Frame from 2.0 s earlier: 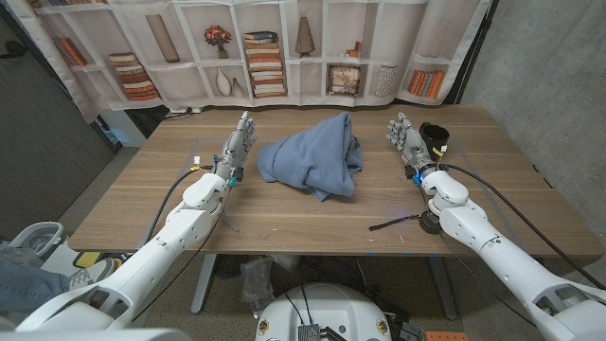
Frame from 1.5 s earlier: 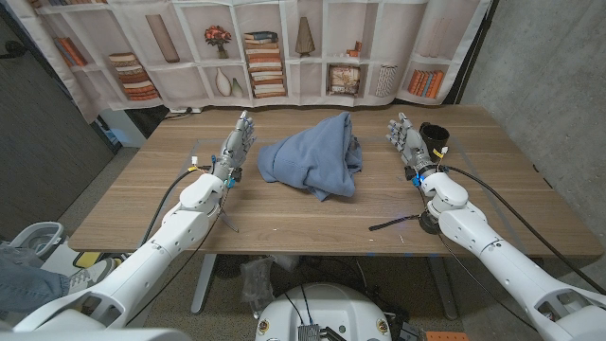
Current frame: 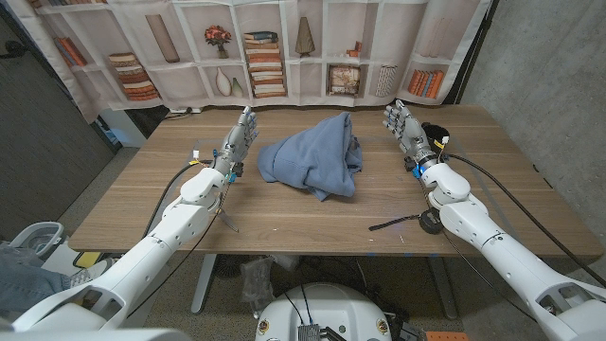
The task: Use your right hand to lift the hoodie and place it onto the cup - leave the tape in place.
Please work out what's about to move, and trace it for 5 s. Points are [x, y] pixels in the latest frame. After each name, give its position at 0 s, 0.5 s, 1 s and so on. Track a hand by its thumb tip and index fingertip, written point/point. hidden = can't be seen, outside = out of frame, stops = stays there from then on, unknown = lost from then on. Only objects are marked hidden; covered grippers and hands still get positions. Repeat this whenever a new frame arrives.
right robot hand: [400, 112]/[399, 100] [398, 109]/[397, 98] [397, 106]/[396, 95] [394, 104]/[393, 93] [388, 104]/[388, 92] [380, 104]/[378, 92] [372, 104]/[366, 91] [369, 104]/[356, 89] [366, 104]/[351, 89] [361, 105]/[343, 88] [352, 105]/[336, 89]

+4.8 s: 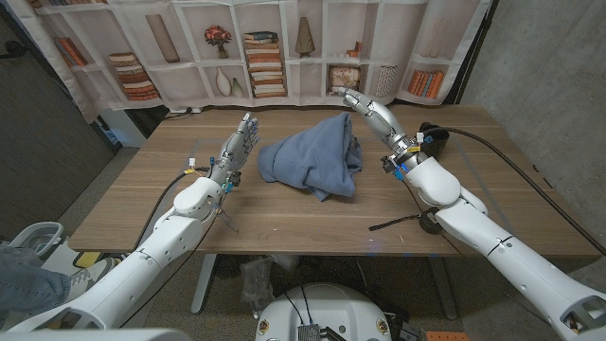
right robot hand: [356, 105]/[337, 89] [346, 106]/[334, 89] [336, 106]/[330, 88] [326, 111]/[326, 88] [320, 118]/[323, 90] [318, 126]/[320, 92] [315, 132]/[317, 94] [314, 135]/[316, 95] [313, 137]/[315, 96] [308, 140]/[311, 98] [303, 144]/[306, 100]

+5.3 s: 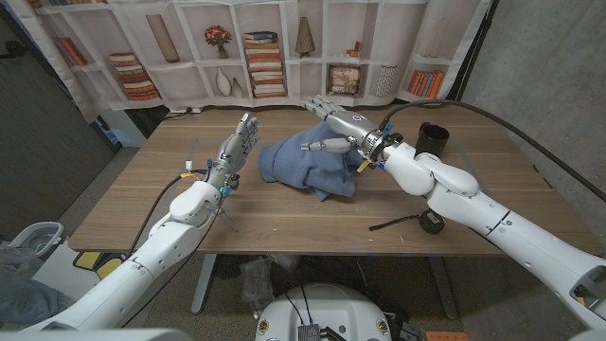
right robot hand: [301, 147]/[302, 103] [299, 150]/[298, 107] [300, 152]/[298, 111] [302, 152]/[300, 113] [303, 155]/[302, 115] [304, 159]/[303, 119] [305, 163]/[303, 123] [305, 167]/[303, 127] [304, 170]/[303, 133] [305, 171]/[303, 136] [305, 173]/[303, 138]

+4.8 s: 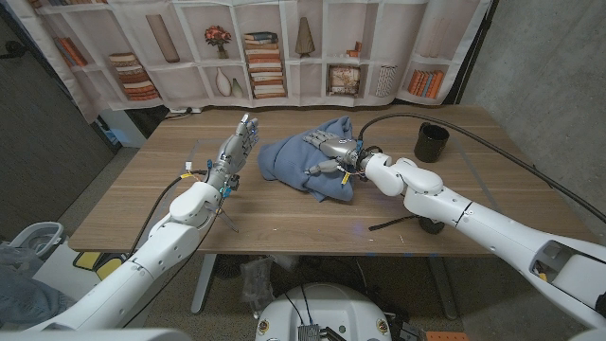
right robot hand: [305, 172]/[303, 137] [305, 173]/[303, 139] [306, 174]/[303, 140] [307, 175]/[302, 141] [309, 175]/[303, 142] [312, 174]/[304, 144] [313, 173]/[306, 146] stops

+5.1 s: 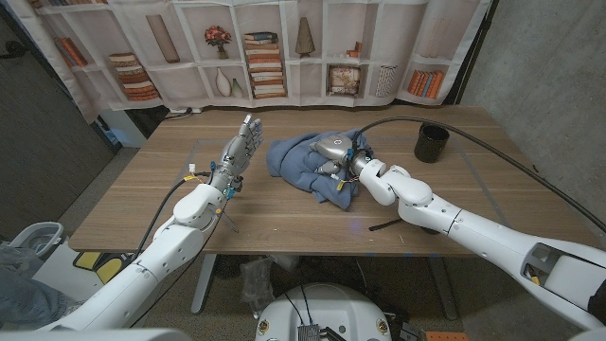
blue hoodie: [319, 166] [319, 166] [320, 167] [322, 167] [324, 166] [325, 164] [326, 162] [326, 160] [326, 158] [326, 155] [328, 152]
right robot hand: [315, 171]/[310, 149] [316, 170]/[310, 148] [317, 170]/[310, 149] [319, 169]/[312, 147] [320, 163]/[314, 141] [320, 154]/[315, 133] [322, 146]/[315, 126] [322, 140]/[315, 120] [322, 134]/[315, 114] [323, 127]/[315, 107] [326, 117]/[320, 98]

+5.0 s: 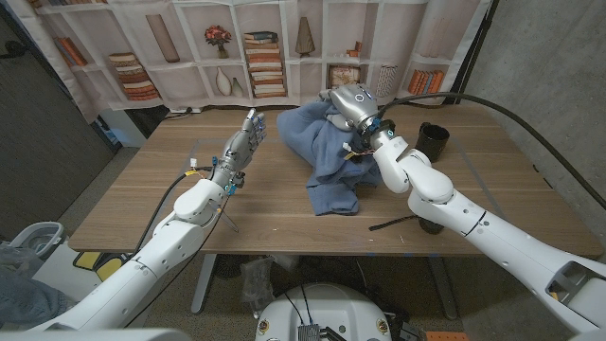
blue hoodie: [328, 152] [330, 148] [331, 143] [332, 139] [335, 136] [341, 133] [350, 131] [361, 129] [370, 125] [379, 120] [386, 117]
right robot hand: [326, 117]/[320, 98] [329, 109]/[323, 89] [334, 101]/[328, 80] [338, 93]/[330, 72] [343, 87]/[336, 65] [350, 82]/[344, 59] [361, 78]/[356, 54] [372, 72]/[369, 48] [382, 65]/[382, 41] [394, 59]/[395, 33] [405, 53]/[407, 27]

